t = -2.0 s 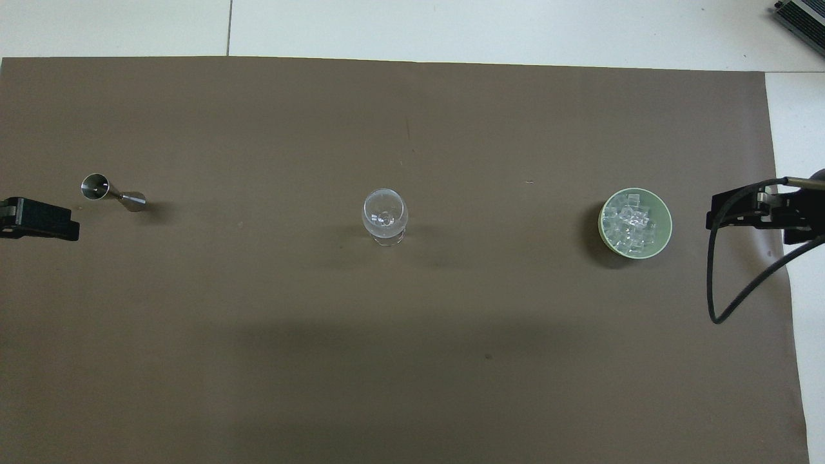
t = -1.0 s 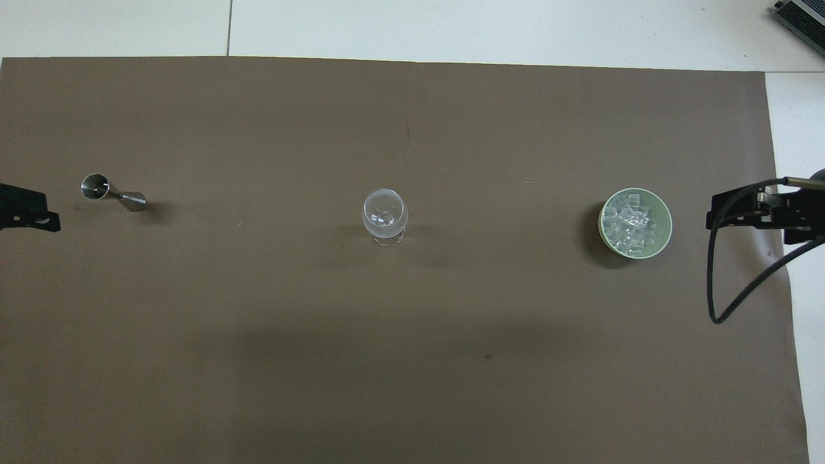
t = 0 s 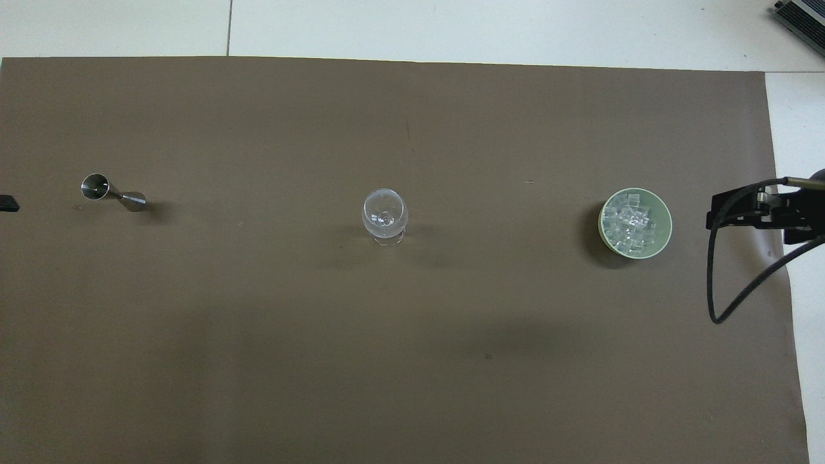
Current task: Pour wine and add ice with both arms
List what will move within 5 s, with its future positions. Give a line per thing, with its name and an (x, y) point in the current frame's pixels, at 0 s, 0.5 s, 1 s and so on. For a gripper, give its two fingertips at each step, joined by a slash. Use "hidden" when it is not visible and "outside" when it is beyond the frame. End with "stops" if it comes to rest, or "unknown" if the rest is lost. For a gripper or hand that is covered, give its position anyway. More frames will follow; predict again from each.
robot's left gripper: (10, 204)/outside outside outside/(5, 264) outside/(25, 255) (15, 214)/(45, 256) (38, 216)/(67, 252) (51, 214)/(79, 248) (67, 214)/(95, 248) (78, 215)/(106, 248) (80, 210)/(109, 242) (91, 199)/(120, 230)

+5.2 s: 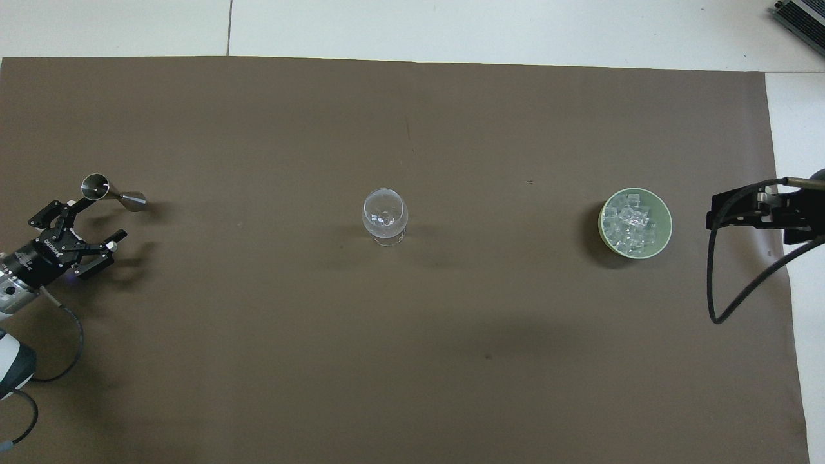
robot's left gripper: (93, 198)/(123, 229) (98, 196)/(128, 226) (98, 194)/(129, 224) (103, 191)/(132, 219) (107, 189)/(133, 213) (108, 187)/(133, 210) (108, 185)/(131, 206) (108, 184)/(130, 203) (109, 184)/(129, 201) stops

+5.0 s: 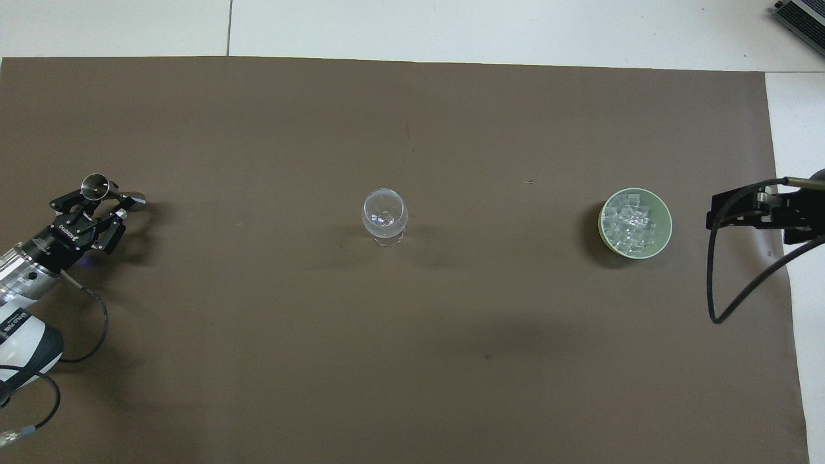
steel jigger: (112, 193) (112, 193) (112, 193) (112, 193) (112, 193) (112, 193) (112, 193) (111, 191) (113, 184) (129, 170) (166, 158)
robot's left gripper: (114, 184)/(131, 197) (114, 184)/(130, 197) (114, 184)/(129, 197) (115, 185)/(128, 196) (116, 186)/(127, 195) (118, 187)/(126, 194) (118, 187)/(126, 193) (116, 185)/(124, 192) (118, 181)/(126, 187) (132, 161)/(140, 168) (169, 149)/(178, 157)

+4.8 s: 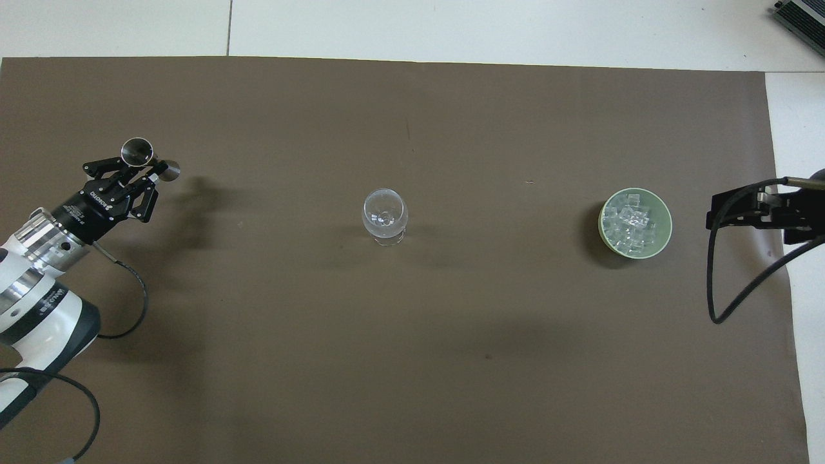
steel jigger: (149, 160) (197, 153) (236, 157) (270, 165) (302, 175) (319, 182) (330, 186) (341, 188) (346, 188) stops
robot's left gripper: (156, 153)/(164, 161) (202, 147)/(211, 154) (241, 151)/(251, 159) (265, 161)/(275, 170) (298, 171)/(308, 181) (314, 179)/(323, 188) (323, 179)/(332, 189) (334, 180)/(342, 190) stops

